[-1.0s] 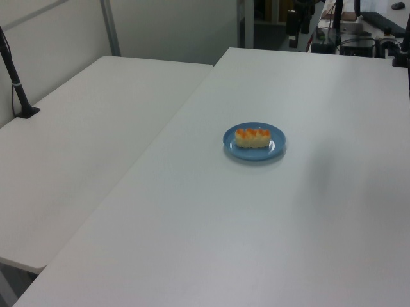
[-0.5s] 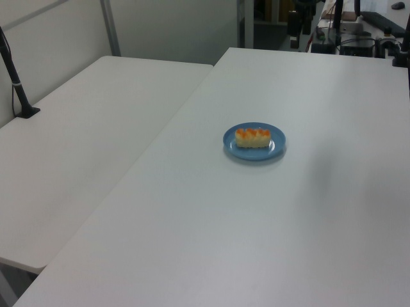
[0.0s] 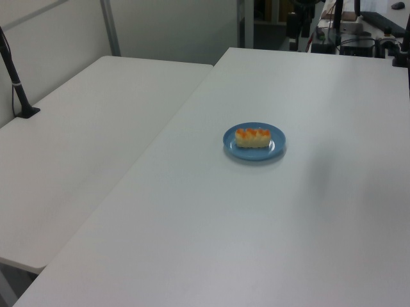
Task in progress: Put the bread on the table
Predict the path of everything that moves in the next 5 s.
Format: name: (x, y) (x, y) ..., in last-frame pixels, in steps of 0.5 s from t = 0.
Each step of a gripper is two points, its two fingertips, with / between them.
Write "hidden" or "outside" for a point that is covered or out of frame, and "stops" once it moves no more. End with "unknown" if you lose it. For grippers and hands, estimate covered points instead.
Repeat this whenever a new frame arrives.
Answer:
small bread loaf: (253, 138) (253, 138) (253, 138) (253, 138) (253, 138) (255, 125) (262, 102) (271, 102) (273, 104) stops
gripper: (305, 39)/(294, 51) (290, 65)/(282, 78) (264, 111)/(257, 124) (258, 125)/(252, 140) (257, 134)/(253, 145) (254, 130)/(252, 136) (270, 93)/(267, 98) (279, 93)/(277, 99) (278, 96)/(272, 108) (275, 68)/(267, 82) (296, 39)/(286, 51)

